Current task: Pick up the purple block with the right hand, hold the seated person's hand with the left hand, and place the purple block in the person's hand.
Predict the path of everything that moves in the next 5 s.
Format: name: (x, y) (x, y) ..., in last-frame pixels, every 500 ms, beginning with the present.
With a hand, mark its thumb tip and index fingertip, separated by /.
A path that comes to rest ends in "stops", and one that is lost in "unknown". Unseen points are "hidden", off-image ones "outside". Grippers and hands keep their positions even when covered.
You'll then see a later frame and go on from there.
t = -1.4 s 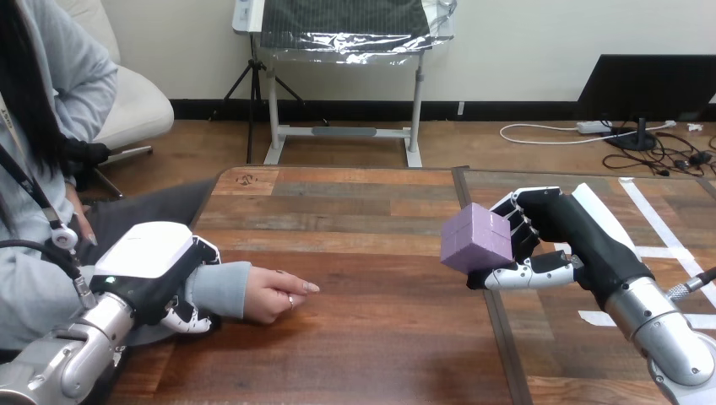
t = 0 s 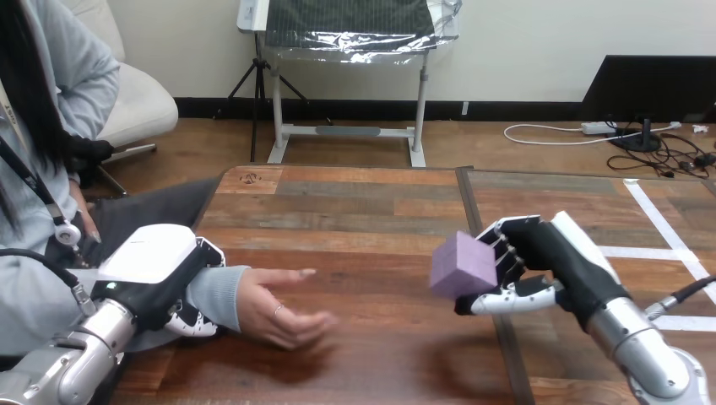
purple block: (463, 266) (445, 269) (426, 272) (408, 277) (389, 294) (381, 305) (377, 308) (374, 304) (373, 302) (373, 299) (374, 293)
left robot hand: (214, 329)/(222, 275) (231, 326)/(237, 270) (248, 323)/(253, 266) (264, 318)/(268, 260) (276, 309)/(279, 253) (280, 310)/(284, 254) (282, 312)/(287, 256) (283, 311)/(287, 255) (281, 311)/(285, 254) (281, 308)/(288, 249) (281, 304)/(299, 238)
right robot hand: (456, 307)/(468, 251) (439, 309)/(450, 253) (422, 312)/(433, 256) (405, 317)/(415, 261) (387, 332)/(394, 277) (379, 339)/(385, 284) (375, 341)/(378, 286) (374, 339)/(373, 283) (373, 337)/(372, 281) (372, 335)/(367, 272) (373, 332)/(360, 251)
person's right hand: (315, 272)/(337, 320) (329, 264)/(353, 328) (343, 256)/(369, 337) (359, 249)/(383, 347) (381, 249)/(388, 362) (389, 266)/(391, 369) (389, 280)/(396, 361) (385, 282)/(403, 343) (384, 281)/(403, 343) (383, 277)/(397, 347) (381, 272)/(387, 357)

